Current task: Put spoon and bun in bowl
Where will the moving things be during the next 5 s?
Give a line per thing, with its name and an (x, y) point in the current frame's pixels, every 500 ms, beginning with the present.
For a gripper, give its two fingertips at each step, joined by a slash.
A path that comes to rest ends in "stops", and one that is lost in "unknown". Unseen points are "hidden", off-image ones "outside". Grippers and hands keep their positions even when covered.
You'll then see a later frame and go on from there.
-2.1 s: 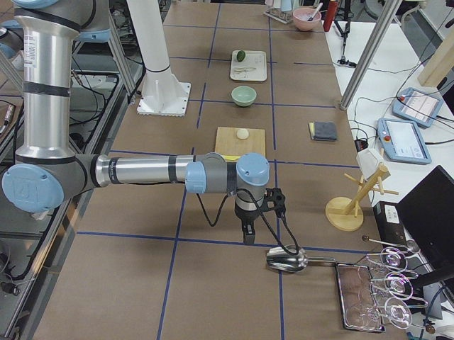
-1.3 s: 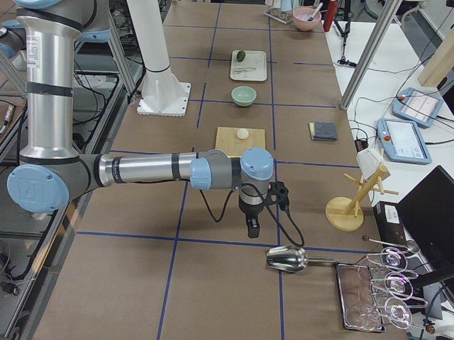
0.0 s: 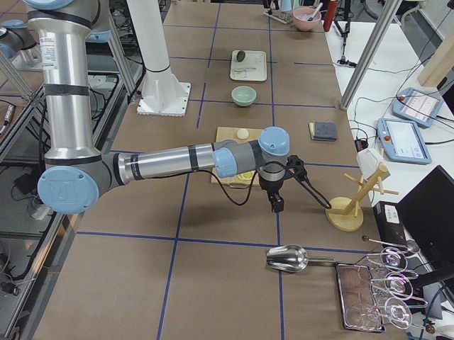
white spoon: (245, 69) (245, 69) (245, 69) (245, 69) (245, 69) (245, 69) (245, 69) (246, 71) (249, 79) (250, 84) (250, 90)
robot's left gripper: (279, 14)/(272, 18) (270, 33)/(266, 39) (258, 53)/(259, 59) (252, 64)/(253, 69) (251, 67)/(252, 71) (252, 70)/(252, 71) (252, 69)/(252, 71) (254, 72)/(255, 73) (257, 79)/(258, 81) (253, 88)/(255, 90) (252, 88)/(255, 91)

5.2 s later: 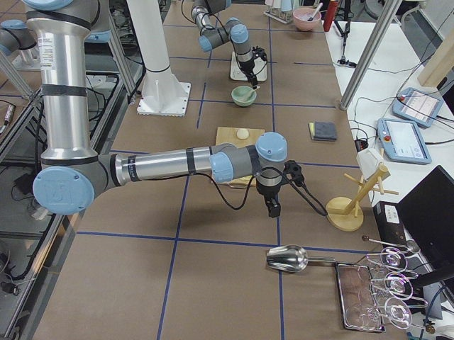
robot's left gripper: (250, 84)/(254, 90) (257, 62)/(256, 72) (278, 30)/(271, 39) (285, 1)/(278, 9) outside/(259, 0) outside stops
robot's right gripper: (262, 194)/(272, 215) (264, 191)/(273, 212) (271, 171)/(278, 192) (271, 138)/(276, 157) (257, 109)/(262, 125) (244, 109)/(247, 123) (238, 117)/(241, 131) (241, 121)/(244, 134) (242, 124)/(245, 135) stops

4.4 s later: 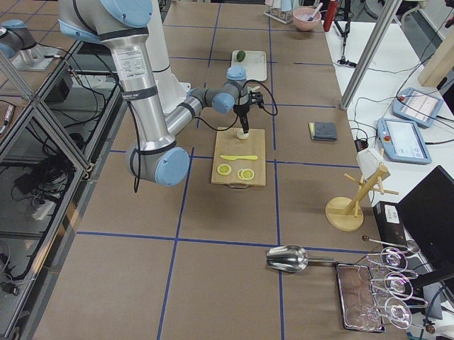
white round bun: (243, 133) (243, 133) (243, 132) (244, 123) (245, 104) (244, 93) (243, 94) (242, 97) stops
robot's right gripper: (243, 124)/(246, 133) (243, 126)/(246, 135) (243, 128)/(245, 134) (245, 125)/(245, 126) (247, 101)/(247, 101) (246, 90)/(246, 91) (244, 94)/(244, 96) (246, 88)/(245, 97) (268, 99)/(271, 111) (285, 152)/(295, 168) (259, 208)/(264, 231)

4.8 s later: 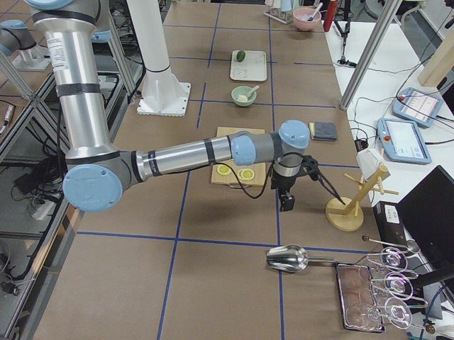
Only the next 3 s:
robot's right gripper: (274, 189)/(282, 209) (244, 220)/(247, 244) (238, 222)/(240, 248) stops

